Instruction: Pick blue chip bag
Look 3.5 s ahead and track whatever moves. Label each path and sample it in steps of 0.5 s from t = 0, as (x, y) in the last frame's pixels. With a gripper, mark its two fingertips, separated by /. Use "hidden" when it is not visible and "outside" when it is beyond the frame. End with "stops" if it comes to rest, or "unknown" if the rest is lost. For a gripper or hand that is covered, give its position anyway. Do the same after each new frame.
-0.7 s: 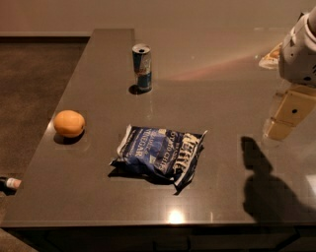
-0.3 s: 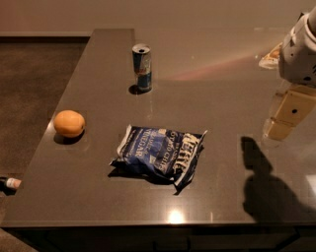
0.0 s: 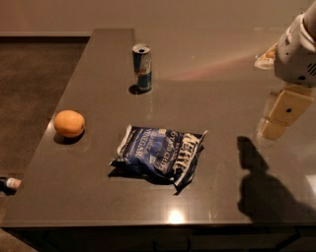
blue chip bag: (160, 154) (160, 154) (160, 154) (160, 154) (160, 154) (163, 152) (172, 147) (183, 118)
robot gripper: (264, 144)/(256, 64) (227, 154)/(221, 73) (189, 167)/(184, 88) (166, 177)/(162, 104) (155, 180)/(153, 121) (156, 174)/(155, 135) (164, 157)/(166, 140) (177, 128)/(178, 112)

